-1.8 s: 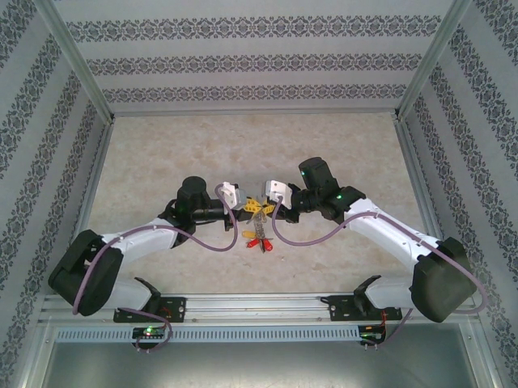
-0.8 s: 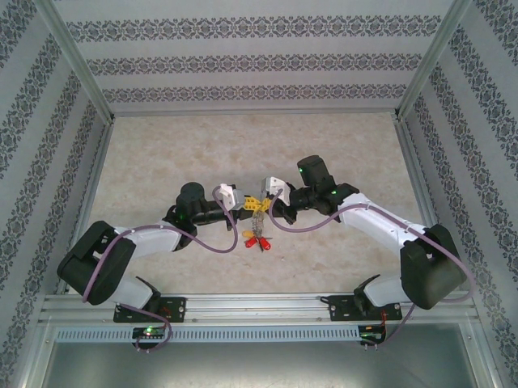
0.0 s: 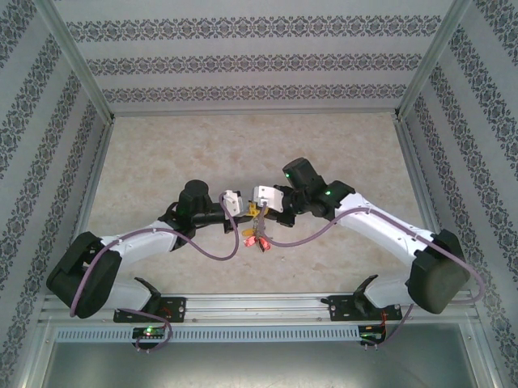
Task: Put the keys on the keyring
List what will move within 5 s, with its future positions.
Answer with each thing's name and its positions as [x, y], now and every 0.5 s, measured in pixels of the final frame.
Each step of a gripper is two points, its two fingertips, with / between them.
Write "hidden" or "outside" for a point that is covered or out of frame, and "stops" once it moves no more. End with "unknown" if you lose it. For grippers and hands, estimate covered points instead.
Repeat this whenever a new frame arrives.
robot's left gripper: [258, 210]/[259, 211] [259, 211]/[259, 212] [259, 209]/[259, 210] [260, 207]/[260, 208] [260, 206]/[260, 207] [260, 206]/[260, 206] [262, 206]/[262, 207] [265, 208]/[265, 209] [258, 192]/[260, 203] [262, 207]/[262, 218] [265, 212]/[265, 218]

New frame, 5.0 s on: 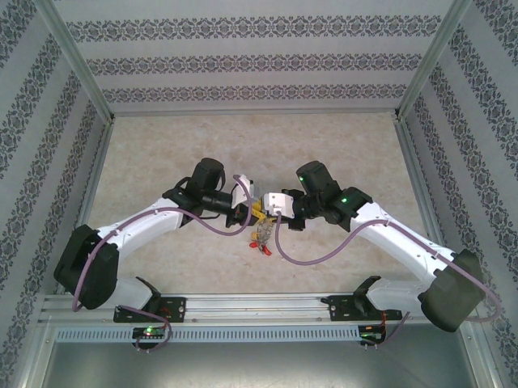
robot's left gripper: [265, 212]/[265, 218] [266, 213]/[266, 214] [267, 212]/[267, 213] [267, 211]/[267, 212] [267, 212]/[267, 212] [266, 211]/[266, 211] [266, 210]/[266, 211] stops
robot's right gripper: [269, 216]/[269, 216] [268, 216]/[269, 210] [275, 213]/[275, 208] [276, 212]/[277, 205] [272, 216]/[273, 211] [272, 216]/[273, 210] [273, 213]/[273, 213] [272, 216]/[272, 216] [271, 216]/[271, 213] stops

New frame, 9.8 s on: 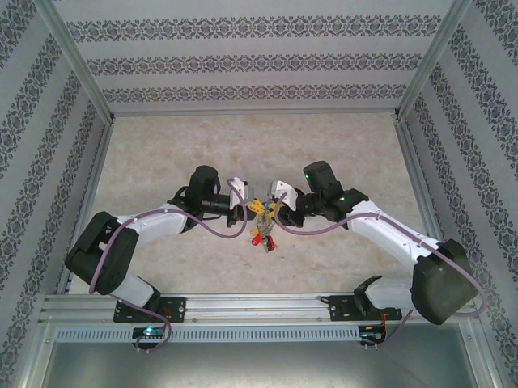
robot's left gripper: [264, 210]/[264, 211] [264, 208]/[264, 208] [265, 204]/[266, 205] [264, 208]/[264, 209] [263, 207]/[263, 208] [263, 207]/[263, 207] [262, 209]/[262, 210] [263, 210]/[263, 210] [263, 208]/[263, 209] [264, 207]/[264, 210] [257, 200]/[259, 209]
robot's right gripper: [269, 216]/[270, 211] [270, 212]/[270, 212] [272, 213]/[272, 211] [276, 221]/[278, 211] [263, 220]/[268, 209] [263, 212]/[264, 211] [269, 214]/[269, 214] [270, 208]/[270, 208] [270, 208]/[270, 207] [272, 202]/[272, 202] [276, 187]/[276, 187]

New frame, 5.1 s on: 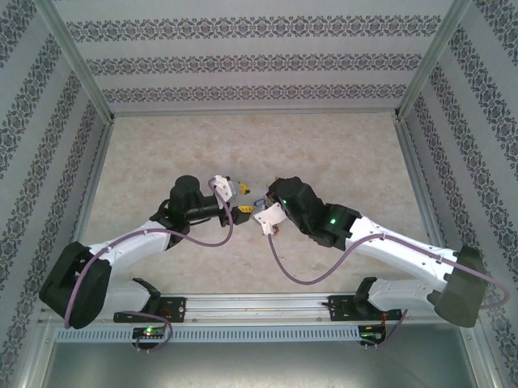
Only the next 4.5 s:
large metal keyring with tagged keys: [269, 212] [261, 188] [258, 190] [219, 209] [224, 212] [242, 209] [260, 205] [278, 200] stops
key with blue tag: [259, 203] [248, 199] [249, 203] [204, 223] [205, 226] [219, 216] [232, 203] [245, 191] stops
robot's left gripper: [250, 192]/[256, 208] [184, 170]/[211, 175] [161, 181]/[189, 177] [145, 189]/[173, 181] [142, 190]/[170, 181] [145, 190]/[173, 182] [155, 181]/[184, 177] [156, 174]/[185, 173] [153, 173]/[184, 175] [151, 181]/[182, 184]
robot's right gripper: [275, 184]/[275, 184] [268, 159]/[267, 159] [262, 164]/[262, 164] [232, 188]/[232, 188] [240, 193]/[240, 193] [268, 184]/[268, 184] [296, 189]/[296, 188] [317, 193]/[317, 184] [318, 179]/[329, 153] [337, 164]/[370, 155]

